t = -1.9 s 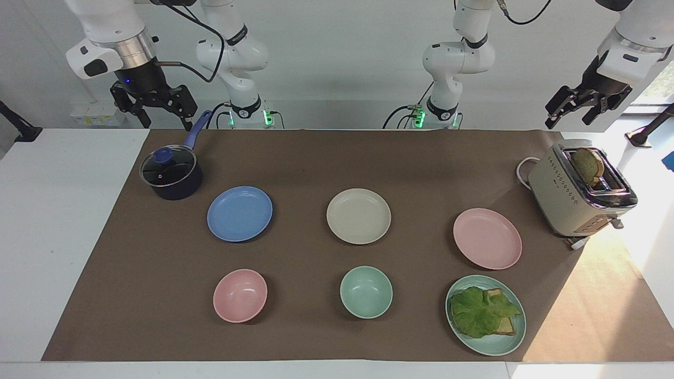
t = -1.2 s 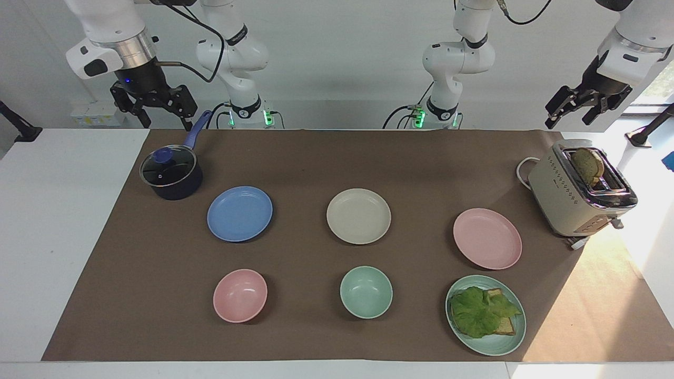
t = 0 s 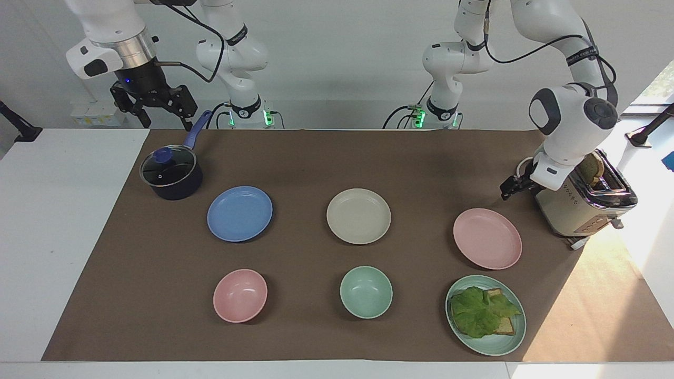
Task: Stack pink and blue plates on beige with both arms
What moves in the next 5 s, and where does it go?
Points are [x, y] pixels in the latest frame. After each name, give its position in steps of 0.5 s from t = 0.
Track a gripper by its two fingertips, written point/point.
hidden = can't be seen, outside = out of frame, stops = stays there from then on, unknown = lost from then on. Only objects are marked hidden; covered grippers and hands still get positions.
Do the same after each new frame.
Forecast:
pink plate: [488, 238] [488, 238] [488, 235] [488, 226] [481, 213] [410, 200] [368, 210] [360, 215] stops
robot's left gripper: [506, 198]/[533, 193] [505, 219]/[531, 213] [505, 222]/[524, 217] [512, 219]/[514, 218] [513, 200]/[514, 200] [434, 185]/[435, 185] [391, 199]/[392, 198] [396, 207]/[415, 201] [483, 201]/[513, 196] [518, 156]/[552, 154] [533, 147]/[568, 145]
robot's right gripper: [149, 125]/[188, 128] [149, 125]/[188, 128] [149, 125]/[188, 128] [149, 125]/[188, 128] [149, 125]/[188, 128] [149, 125]/[188, 128] [146, 128]/[185, 131] [156, 153]/[192, 157] [180, 189]/[212, 191] [190, 205]/[219, 204] [196, 214]/[221, 212]

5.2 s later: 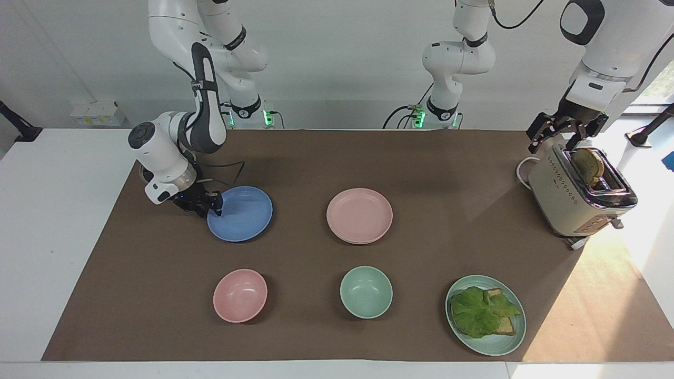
blue plate: [240, 214] [242, 215] [261, 206] [318, 202] [348, 204] [359, 211] stops
robot's right gripper: [202, 215]/[220, 214] [213, 214]/[214, 214] [227, 204]/[228, 204] [286, 198]/[288, 198] [318, 203]/[320, 202] [328, 209]/[330, 209] [330, 212]/[331, 212] [330, 211]/[332, 211] [314, 210]/[337, 209] [236, 189]/[266, 192] [177, 157]/[210, 162]

